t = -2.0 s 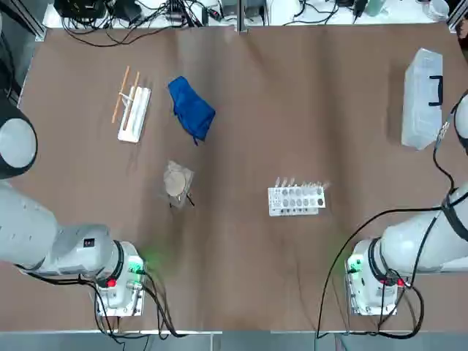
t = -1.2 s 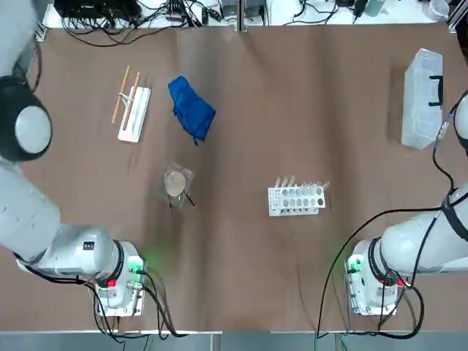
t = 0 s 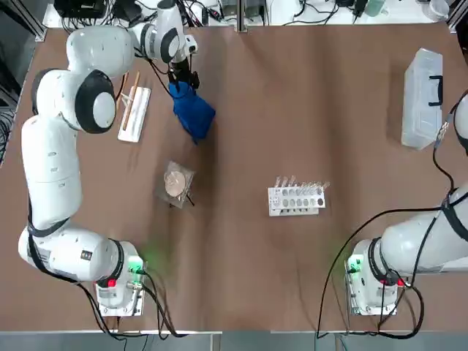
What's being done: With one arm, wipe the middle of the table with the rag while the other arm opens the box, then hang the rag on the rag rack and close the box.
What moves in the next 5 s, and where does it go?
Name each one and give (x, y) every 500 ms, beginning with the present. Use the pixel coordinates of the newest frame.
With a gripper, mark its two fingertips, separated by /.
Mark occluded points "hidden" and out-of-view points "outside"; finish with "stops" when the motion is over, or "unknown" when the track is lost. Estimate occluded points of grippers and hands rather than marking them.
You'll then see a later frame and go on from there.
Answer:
blue rag: (192, 110) (194, 113) (208, 123) (233, 122) (252, 120) (254, 111) (228, 95) (228, 93) (250, 97) (255, 100) (236, 96)
clear plastic box with black handle: (423, 99) (423, 99) (423, 99) (423, 99) (423, 99) (423, 99) (423, 99) (423, 99) (423, 99) (429, 99) (435, 101)
left gripper: (178, 91)/(195, 91) (185, 100)/(191, 101) (205, 104)/(211, 104) (233, 105)/(238, 105) (250, 104)/(255, 103) (245, 96)/(250, 94) (216, 81)/(221, 79) (221, 82)/(225, 81) (248, 89)/(253, 87) (253, 93)/(257, 91) (226, 84)/(231, 81)
right gripper: outside outside outside outside (386, 42)/(405, 47) (393, 71)/(400, 85) (403, 81)/(409, 92) (408, 86)/(413, 96) (411, 87)/(416, 96) (438, 78)/(442, 87) outside

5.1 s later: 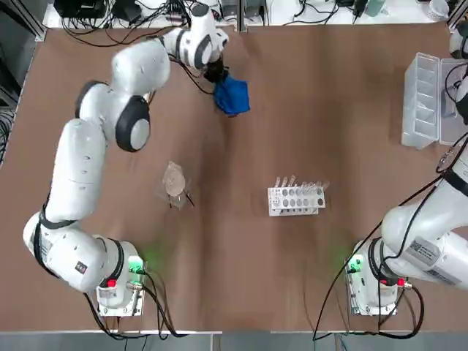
blue rag: (232, 95) (177, 80) (136, 78) (120, 85) (123, 88) (127, 91) stops
clear plastic box with black handle: (437, 101) (437, 101) (437, 101) (437, 101) (437, 101) (437, 101) (436, 101) (434, 100) (432, 100) (424, 98) (419, 97)
left gripper: (219, 81)/(224, 79) (171, 60)/(177, 58) (127, 56)/(132, 55) (109, 63)/(114, 61) (116, 67)/(121, 65) (124, 70)/(129, 69) (119, 70)/(130, 68) (115, 71)/(131, 68) (111, 71)/(132, 67) outside outside
right gripper: outside (447, 52)/(459, 53) (419, 15)/(443, 19) (404, 10)/(428, 15) outside outside outside outside outside outside (443, 69)/(445, 74)

